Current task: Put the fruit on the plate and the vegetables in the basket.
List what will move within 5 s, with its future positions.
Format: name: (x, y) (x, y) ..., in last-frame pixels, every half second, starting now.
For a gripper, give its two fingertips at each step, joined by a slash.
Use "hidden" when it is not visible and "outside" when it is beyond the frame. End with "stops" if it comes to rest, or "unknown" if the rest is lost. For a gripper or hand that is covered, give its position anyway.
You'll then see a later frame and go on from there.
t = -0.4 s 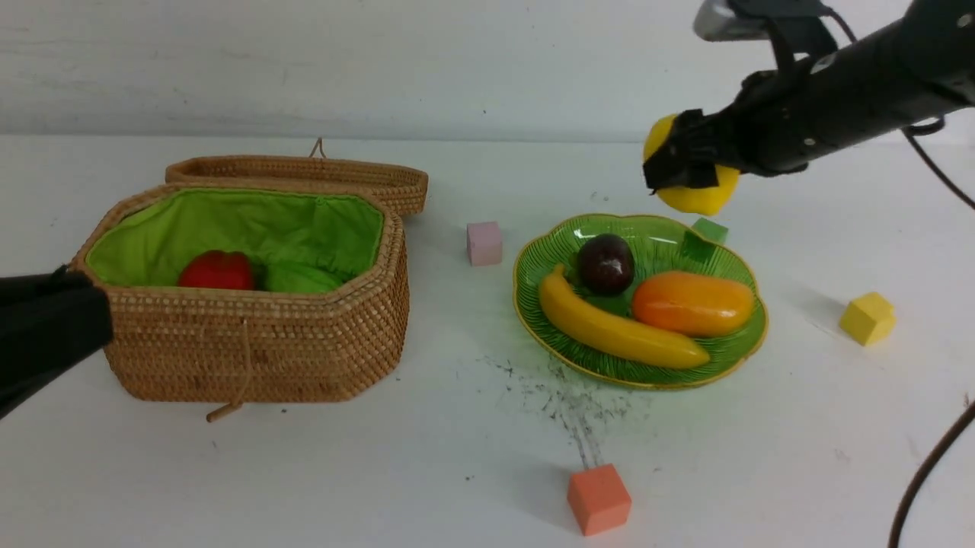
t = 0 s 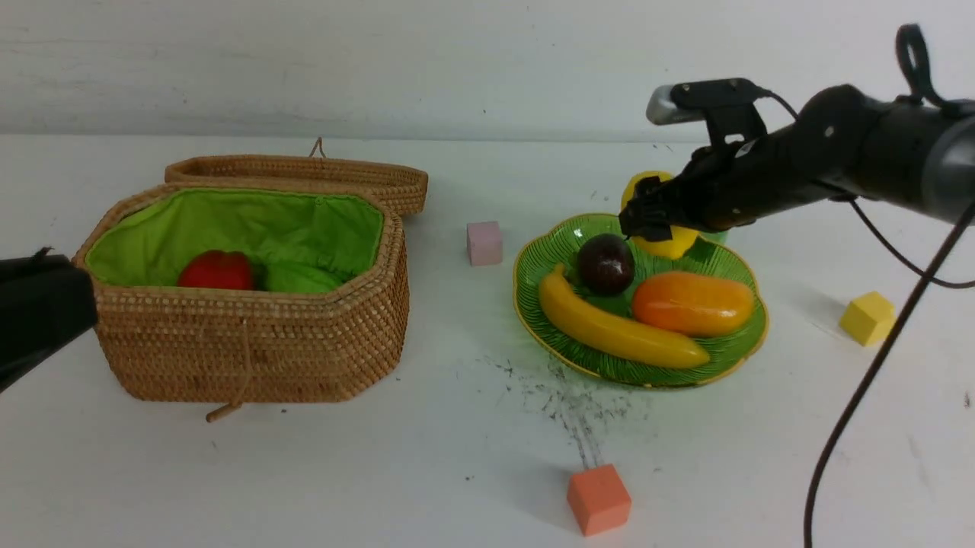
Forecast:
yellow lemon: (660, 215) (662, 212) (664, 210) (665, 208) (662, 234) (669, 256) stops
robot's left gripper: (78, 287)/(88, 295) (77, 287)/(88, 296) (76, 287)/(89, 297) (76, 287)/(90, 298) (76, 287)/(91, 299) (76, 286)/(90, 298) outside outside outside stops
robot's right gripper: (626, 225)/(679, 214) (630, 220)/(683, 206) (629, 223)/(683, 209) (632, 216)/(687, 201) (630, 226)/(689, 211) (637, 217)/(693, 208) (823, 277)/(824, 277) outside outside outside outside

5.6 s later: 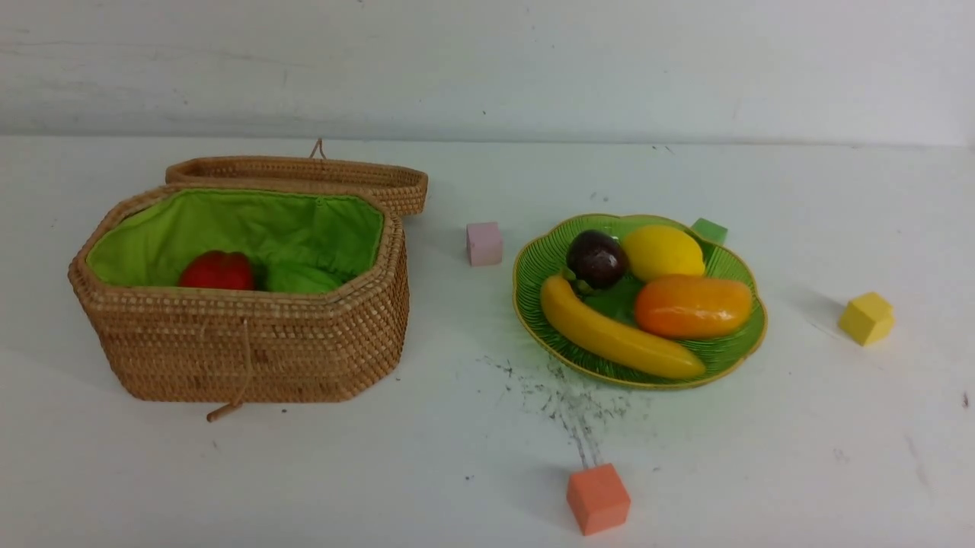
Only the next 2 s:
robot's left gripper: outside (65, 544)/(65, 545) outside stops

